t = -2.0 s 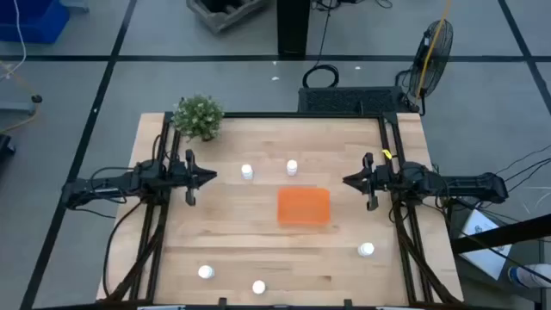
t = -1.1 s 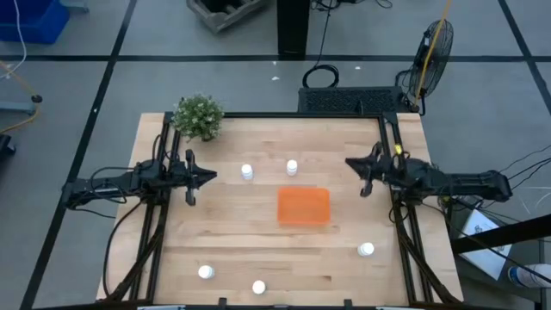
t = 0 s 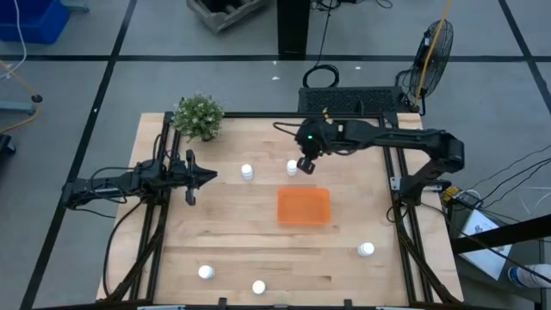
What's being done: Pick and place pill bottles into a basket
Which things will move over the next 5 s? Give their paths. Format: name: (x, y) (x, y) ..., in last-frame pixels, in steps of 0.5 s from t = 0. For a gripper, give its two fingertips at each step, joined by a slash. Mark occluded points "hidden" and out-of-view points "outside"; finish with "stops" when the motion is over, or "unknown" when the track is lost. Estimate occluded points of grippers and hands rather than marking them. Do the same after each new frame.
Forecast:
white pill bottle: (292, 168) hidden (292, 168) (292, 168) (292, 168) (292, 168) hidden hidden hidden (301, 175) hidden
robot's right gripper: (302, 149)/(302, 149) (291, 161)/(296, 151) (295, 172)/(299, 161) (290, 172)/(295, 159) (288, 170)/(293, 156) (291, 173)/(295, 160) (290, 171)/(294, 158) (290, 170)/(293, 163) (288, 167)/(290, 161) (295, 169)/(298, 161) (310, 192)/(312, 184)

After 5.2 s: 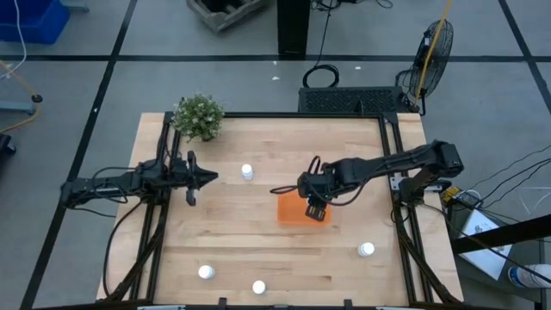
robot's left gripper: (219, 175)/(219, 177) (220, 179)/(219, 181) (219, 179)/(219, 181) (219, 179)/(219, 181) (219, 179)/(219, 181) (219, 179)/(219, 181) (220, 176)/(220, 178) (229, 163)/(230, 174) (245, 157)/(246, 175) (244, 154)/(243, 171) (246, 160)/(244, 176)
robot's right gripper: (312, 199)/(315, 192) (309, 202)/(311, 196) (308, 198)/(310, 192) (306, 200)/(308, 193) (299, 204)/(306, 190) (289, 183)/(293, 167) (313, 169)/(316, 151) (317, 168)/(321, 151) stops

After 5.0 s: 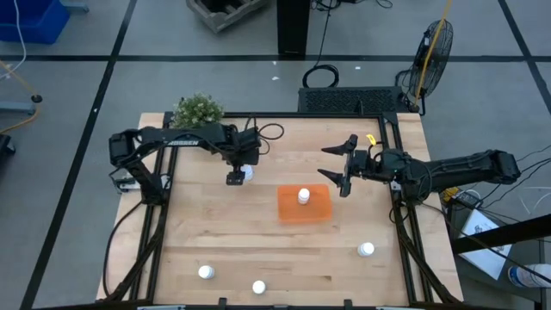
white pill bottle: (247, 172) (247, 172) (247, 172) (248, 172) (247, 172) (256, 176) (275, 184) (281, 193) stops
robot's left gripper: (246, 160)/(244, 176) (249, 161)/(247, 177) (249, 163)/(247, 179) (250, 161)/(248, 176) (248, 166)/(247, 174) (258, 168)/(255, 177) (278, 176)/(274, 185) (286, 185)/(281, 193) (286, 189)/(282, 197) stops

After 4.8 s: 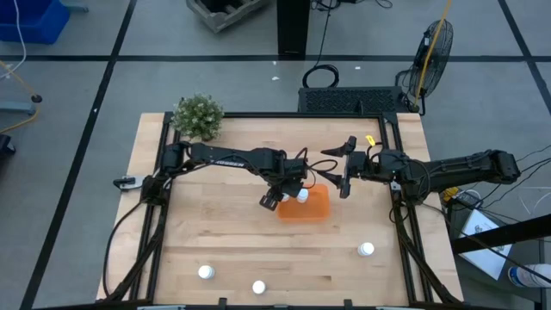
robot's left gripper: (286, 189)/(282, 197) (287, 192)/(283, 200) (289, 185)/(283, 199) (289, 163)/(284, 180) (254, 151)/(253, 170) (244, 156)/(244, 173) stops
robot's right gripper: (318, 169)/(321, 151) (318, 169)/(321, 151) (318, 168)/(321, 150) (323, 165)/(327, 146) (346, 178)/(345, 158) (342, 196)/(343, 181) (358, 236)/(366, 222) (357, 250)/(368, 238) (360, 245)/(372, 233) (360, 253)/(371, 242) (364, 255)/(372, 246)

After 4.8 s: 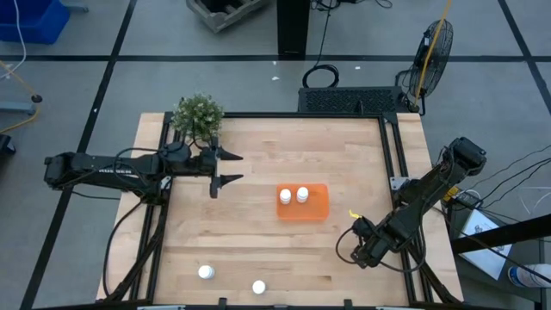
white pill bottle: hidden (361, 249) (346, 228) (333, 210) (326, 203) (320, 196) (318, 193) (319, 193) (321, 195) stops
robot's right gripper: (361, 255)/(372, 243) (364, 253)/(369, 247) (354, 241)/(357, 235) (336, 212)/(339, 205) (333, 190)/(335, 183) (326, 196)/(327, 189) (325, 195)/(326, 188) (323, 194)/(324, 187) (329, 197)/(330, 190) (329, 200)/(330, 193) (328, 204)/(331, 191)

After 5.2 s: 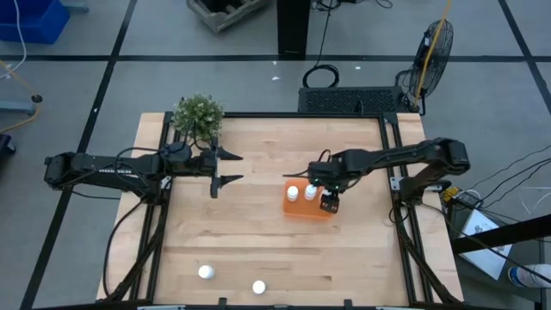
robot's left gripper: (244, 158)/(244, 175) (243, 159)/(244, 176) (244, 162)/(243, 178) (235, 199)/(230, 218) (218, 242)/(213, 262) (211, 262)/(209, 281) (209, 267)/(207, 286) (209, 262)/(207, 281) stops
robot's right gripper: (327, 201)/(331, 189) (330, 178)/(332, 164) (352, 174)/(354, 161) (352, 168)/(355, 157) (354, 164)/(358, 153) (351, 169)/(354, 157) (350, 173)/(353, 161) stops

